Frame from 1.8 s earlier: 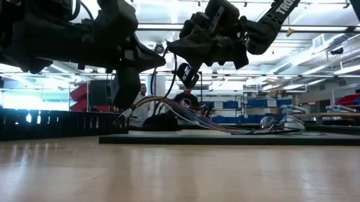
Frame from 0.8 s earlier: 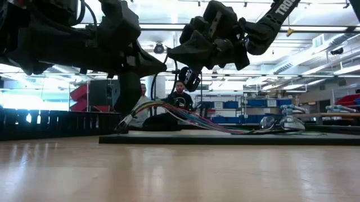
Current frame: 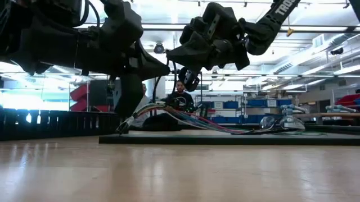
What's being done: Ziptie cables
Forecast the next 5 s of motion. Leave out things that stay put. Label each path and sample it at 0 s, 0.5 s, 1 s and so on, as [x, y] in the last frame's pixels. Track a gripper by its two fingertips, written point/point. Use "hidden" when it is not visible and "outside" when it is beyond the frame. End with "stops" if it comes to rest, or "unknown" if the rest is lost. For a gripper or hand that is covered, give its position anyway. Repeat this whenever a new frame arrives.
right gripper: [166, 52]/[168, 56] [165, 53]/[167, 57] [168, 58]/[169, 67] [171, 58]/[169, 73] [175, 57]/[170, 77] [176, 54]/[171, 75] [170, 37]/[164, 58] [169, 41]/[164, 57] [169, 47]/[167, 56] [168, 52]/[169, 55] [163, 50]/[165, 53]

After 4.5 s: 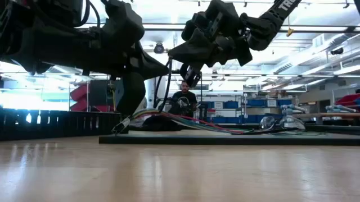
black zip tie: [163, 84] [162, 85] [162, 84] [164, 81] stops
left gripper: [169, 72]/[168, 69] [168, 75]/[168, 72] [168, 80]/[167, 77] [168, 84]/[167, 82] [168, 86]/[167, 81] [168, 74]/[166, 68] [164, 51]/[162, 47] [168, 56]/[166, 53] [172, 62]/[171, 59] [173, 69]/[172, 67] [172, 77]/[171, 75]
right gripper: [168, 52]/[169, 55] [163, 50]/[165, 53] [164, 48]/[165, 50] [167, 40]/[169, 42] [169, 34]/[171, 36] [170, 33]/[172, 36] [172, 36]/[173, 39] [172, 36]/[173, 39] stops

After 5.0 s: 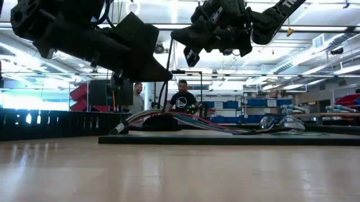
black zip tie: [166, 80] [165, 80] [163, 79] [166, 81] [168, 83] [168, 84] [169, 81] [172, 75] [182, 81] [183, 85] [178, 86]
black zip tie: [270, 131] [268, 131] [265, 131] [263, 131] [263, 131] stops
multicolored cable bundle: [197, 123] [197, 124] [196, 124] [197, 127] [197, 128] [197, 128] [197, 127] [196, 125] [197, 123] [197, 127] [198, 130]
left gripper: [172, 77]/[171, 75] [170, 83]/[169, 80] [166, 91]/[165, 88] [167, 109]/[165, 106] [166, 116]/[164, 114] [163, 117]/[160, 114] [159, 119]/[157, 116] [164, 126]/[160, 123] [172, 123]/[168, 120] [172, 126]/[169, 122] [178, 121]/[174, 118]
right gripper: [170, 34]/[172, 36] [171, 33]/[172, 36] [172, 30]/[174, 33] [177, 31]/[178, 34] [180, 32]/[181, 35] [182, 34]/[183, 36] [186, 28]/[187, 31] [187, 21]/[189, 24] [189, 30]/[191, 33] [189, 36]/[191, 39] [188, 36]/[190, 39]

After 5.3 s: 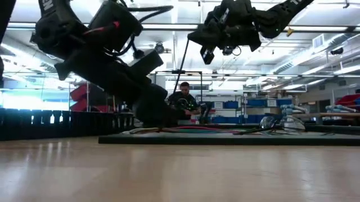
black zip tie: [176, 85] [176, 85] [176, 85] [174, 83] [177, 83] [175, 80] [177, 78] stops
black zip tie: [260, 131] [260, 131] [260, 131] [260, 131] [260, 131] [260, 131] [260, 131] [260, 131] [260, 131] [259, 128] [253, 111]
left gripper: [182, 116]/[178, 113] [177, 120]/[174, 116] [171, 124]/[171, 118] [176, 123]/[174, 114] [177, 123]/[179, 107] [163, 122]/[160, 116] [156, 101]/[155, 97] [153, 94]/[154, 91] [153, 95]/[154, 92] [155, 88]/[155, 85] [168, 46]/[168, 42]
right gripper: [187, 35]/[189, 38] [187, 35]/[189, 38] [187, 34]/[189, 37] [187, 34]/[186, 41] [212, 73]/[211, 90] [248, 110]/[251, 109] [256, 105]/[266, 107] [273, 120]/[276, 119] [275, 131]/[270, 128] [273, 128]/[270, 126] [271, 100]/[268, 98]

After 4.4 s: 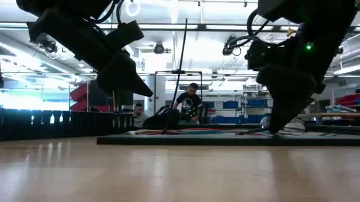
black zip tie: [178, 77] [179, 77] [179, 77] [187, 84] [195, 90] [199, 93] stops
black zip tie: [260, 131] [255, 115] [249, 98] [246, 97] [243, 96] [240, 95] [238, 95] [237, 95] [242, 96] [248, 99] [248, 100]
left gripper: [152, 96]/[153, 93] [165, 54]/[165, 50] [179, 12]/[178, 8] [204, 38]/[203, 32] [230, 63]/[228, 56] [242, 76]/[240, 69] [244, 77]/[242, 70] [245, 75]/[243, 69] [246, 73]/[245, 69] stops
right gripper: [273, 134]/[270, 131] [272, 106]/[269, 104] [270, 77]/[267, 76] [266, 74]/[263, 73] [263, 71]/[260, 70] [258, 69]/[255, 68] [255, 68]/[251, 67] [254, 67]/[250, 66] [251, 67]/[247, 66] [246, 68]/[243, 66] [246, 70]/[242, 68]

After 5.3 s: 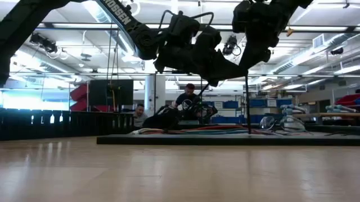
black zip tie: [201, 93] [201, 93] [200, 93] [198, 93] [198, 93] [198, 93] [198, 93] [199, 94] [200, 94] [199, 95] [201, 100]
black zip tie: [248, 100] [248, 100] [248, 99] [244, 102] [244, 102] [244, 102] [244, 102] [243, 102] stops
left gripper: [247, 74]/[247, 71] [247, 74]/[247, 71] [247, 74]/[247, 71] [242, 80]/[241, 77] [242, 79]/[242, 76] [242, 79]/[242, 76] [243, 80]/[243, 76] [243, 81]/[245, 76] [243, 84]/[245, 78] [240, 91]/[242, 88] [242, 103]/[244, 98]
right gripper: [245, 70]/[240, 68] [240, 68]/[234, 66] [235, 66]/[228, 64] [236, 68]/[233, 56] [238, 71]/[236, 62] [239, 73]/[236, 68] [238, 72]/[236, 68] [238, 72]/[235, 68] [237, 71]/[235, 68] [236, 70]/[233, 67] [235, 69]/[232, 66]

